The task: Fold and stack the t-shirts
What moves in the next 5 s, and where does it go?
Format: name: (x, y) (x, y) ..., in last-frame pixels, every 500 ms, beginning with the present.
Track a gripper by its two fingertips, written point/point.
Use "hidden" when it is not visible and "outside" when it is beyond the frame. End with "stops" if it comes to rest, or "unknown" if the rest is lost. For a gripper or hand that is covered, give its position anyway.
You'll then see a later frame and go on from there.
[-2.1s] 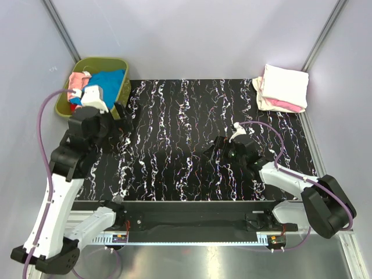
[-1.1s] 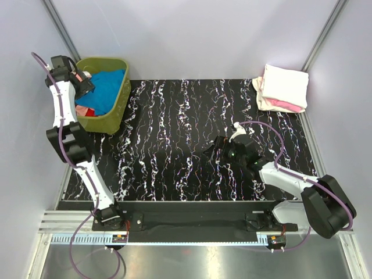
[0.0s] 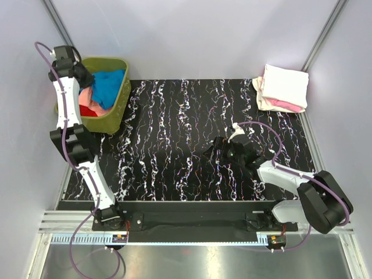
blue t-shirt: (105, 88) (103, 90) (103, 90) (103, 90) (107, 86) (124, 104) (153, 158) (154, 159) (157, 158) (180, 153) (211, 142)
left gripper: (94, 81)/(92, 78) (88, 70)/(85, 66) (102, 85)/(95, 77) (107, 93)/(101, 89) (112, 85)/(109, 85) (129, 82)/(133, 81) (153, 137)/(168, 135) (128, 131)/(142, 140) (103, 129)/(118, 151) (103, 134)/(117, 156) (102, 134)/(117, 156)
right gripper: (203, 153)/(212, 163) (202, 153)/(211, 162) (202, 153)/(211, 162) (202, 153)/(211, 162) (202, 152)/(210, 162) (205, 149)/(214, 158) (212, 142)/(222, 151) (178, 161)/(192, 164) (157, 169)/(170, 165) (182, 163)/(193, 160) (199, 151)/(218, 148)

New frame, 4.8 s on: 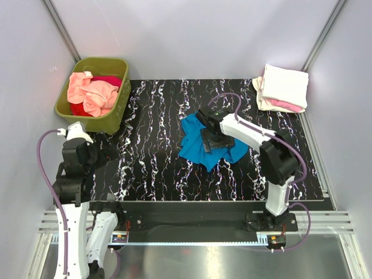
left gripper: (103, 134)/(117, 156) (101, 134)/(116, 156) (100, 135)/(115, 155) (99, 135)/(115, 155) (106, 136)/(121, 152) (147, 140)/(156, 133) (184, 126)/(197, 126) (188, 124)/(204, 127) (194, 127)/(206, 129) (201, 129)/(206, 130) (189, 118)/(192, 119)
right gripper: (207, 151)/(227, 148) (181, 151)/(200, 150) (176, 156)/(192, 153) (185, 153)/(188, 151) (197, 142)/(200, 141) (243, 155)/(246, 157) (250, 164)/(253, 166) (248, 163)/(251, 166) (248, 163)/(251, 166) (248, 163)/(251, 166) (252, 149)/(255, 152)

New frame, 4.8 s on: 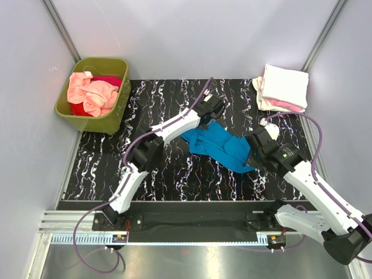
blue t-shirt: (216, 144) (214, 137) (203, 144) (203, 149) (204, 139) (201, 145) (198, 156) (198, 156) (198, 153) (196, 139) (196, 134)
left gripper: (202, 128)/(205, 128) (164, 99)/(166, 98) (100, 97)/(103, 98) (75, 93)/(78, 95) (69, 87)/(71, 90) (105, 95)/(112, 98) (145, 106)/(158, 107) (136, 134)/(158, 134) (139, 143)/(164, 143) (142, 126)/(165, 126) (137, 119)/(158, 119)
right gripper: (248, 163)/(251, 165) (262, 121)/(263, 125) (292, 116)/(293, 119) (308, 113)/(309, 116) (326, 104)/(327, 108) (285, 107)/(295, 110) (234, 113)/(254, 116) (230, 124)/(251, 129) (223, 130)/(244, 135) (222, 119)/(241, 125) (226, 110)/(245, 117)

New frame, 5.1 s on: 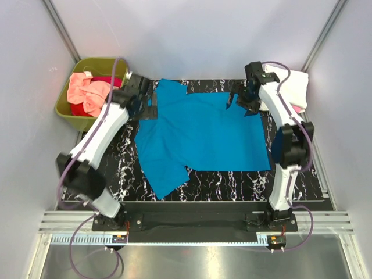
blue t-shirt: (196, 134) (196, 134) (196, 134) (196, 134) (196, 134) (196, 133) (196, 133) (196, 133) (194, 137) (192, 142) (194, 139)
left gripper: (135, 119)/(156, 118) (143, 175)/(164, 175) (147, 188)/(163, 187) (151, 194)/(162, 192) (154, 193)/(159, 191) (152, 188)/(155, 187) (150, 187)/(153, 186) (148, 186)/(151, 184) (143, 188)/(146, 186) (137, 190)/(140, 188) (140, 172)/(143, 171)
right gripper: (227, 108)/(246, 115) (232, 133)/(251, 142) (233, 140)/(252, 149) (242, 144)/(260, 154) (259, 146)/(276, 161) (263, 161)/(273, 174) (264, 163)/(271, 171) (266, 164)/(268, 168) (266, 167)/(268, 169) (266, 170)/(268, 172) (265, 163)/(267, 165)

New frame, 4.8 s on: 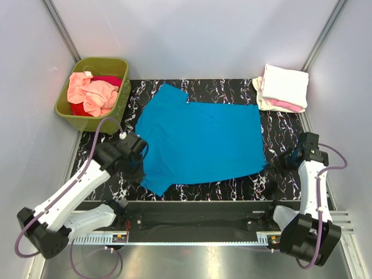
blue t-shirt: (194, 141) (194, 135) (193, 129) (193, 128) (193, 128) (193, 127) (193, 127) (193, 127) (193, 127) (196, 130) (199, 136)
left gripper: (140, 181)/(143, 180) (141, 153)/(144, 152) (142, 129)/(145, 128) (141, 120)/(144, 119) (142, 117)/(145, 116) (135, 112)/(146, 110) (128, 126)/(146, 120) (127, 153)/(145, 144) (131, 153)/(141, 148) (133, 156)/(137, 153) (133, 170)/(140, 165)
right gripper: (265, 166)/(267, 169) (265, 156)/(267, 158) (265, 147)/(267, 149) (262, 143)/(264, 145) (259, 142)/(261, 144) (260, 128)/(269, 140) (259, 132)/(272, 150) (254, 154)/(267, 169) (257, 157)/(263, 165) (263, 157)/(266, 160) (267, 153)/(275, 161)

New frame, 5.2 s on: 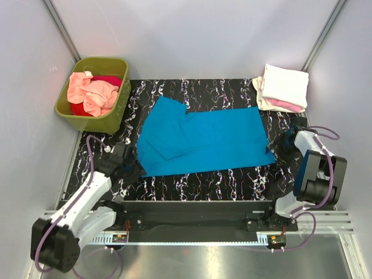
right gripper: (267, 151)/(279, 163) (220, 136)/(235, 143) (163, 146)/(175, 143) (163, 159)/(173, 156) (164, 157)/(174, 156) (169, 147)/(174, 146) (172, 142)/(181, 141) (170, 141)/(180, 140) (167, 141)/(176, 140) stops

